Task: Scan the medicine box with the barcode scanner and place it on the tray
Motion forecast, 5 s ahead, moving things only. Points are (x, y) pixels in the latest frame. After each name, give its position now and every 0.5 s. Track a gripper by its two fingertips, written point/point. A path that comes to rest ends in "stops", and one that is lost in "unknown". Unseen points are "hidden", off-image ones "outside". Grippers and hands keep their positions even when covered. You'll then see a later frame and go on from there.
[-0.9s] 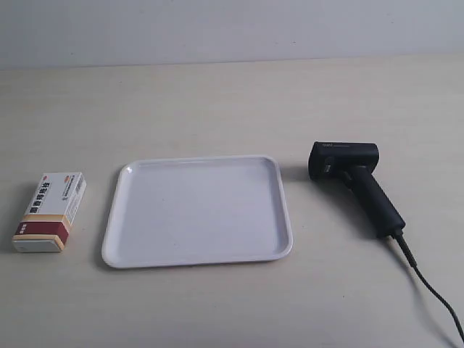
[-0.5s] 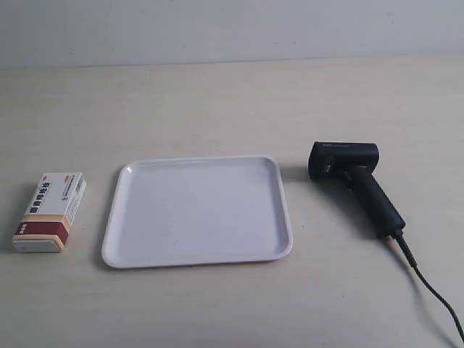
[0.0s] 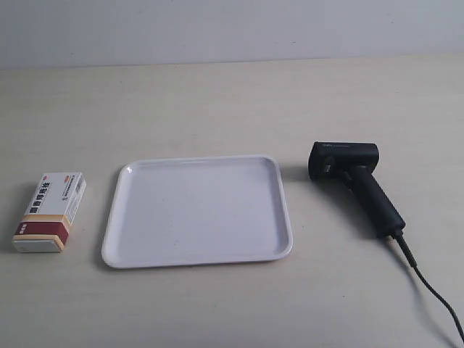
white and red medicine box: (50, 212) (50, 212) (50, 212) (71, 198) (106, 176) (140, 154) (156, 169) (159, 177) (164, 182) (172, 188) (175, 200)
black handheld barcode scanner: (357, 183) (357, 183) (357, 183) (357, 183) (357, 183) (357, 183) (357, 183) (364, 159) (382, 155) (370, 175) (359, 187)
robot's left gripper: outside outside (9, 185)/(61, 187) (42, 190)/(103, 196) (47, 192)/(101, 203) (118, 132)/(143, 161) (189, 153)/(197, 189) (190, 155)/(198, 191) (201, 166)/(203, 204) (196, 172)/(209, 200) (194, 181)/(213, 219)
robot's right gripper: outside outside outside outside outside outside (333, 184)/(386, 174) (339, 172)/(374, 160) (364, 157)/(398, 135) (348, 179)/(383, 167) (335, 189)/(376, 179)

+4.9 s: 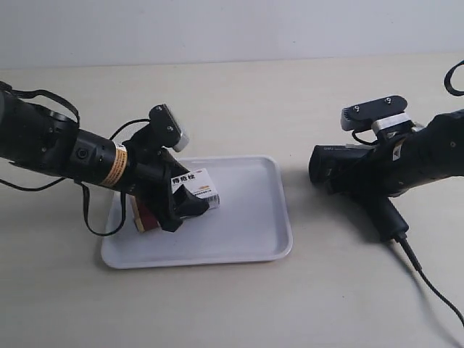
robot's left gripper: (195, 185)/(209, 213) (182, 111)/(215, 158) (50, 124)/(51, 125) outside outside outside outside stops
robot's right gripper: (339, 188)/(373, 179) (357, 138)/(413, 128) outside outside outside outside outside outside outside outside outside

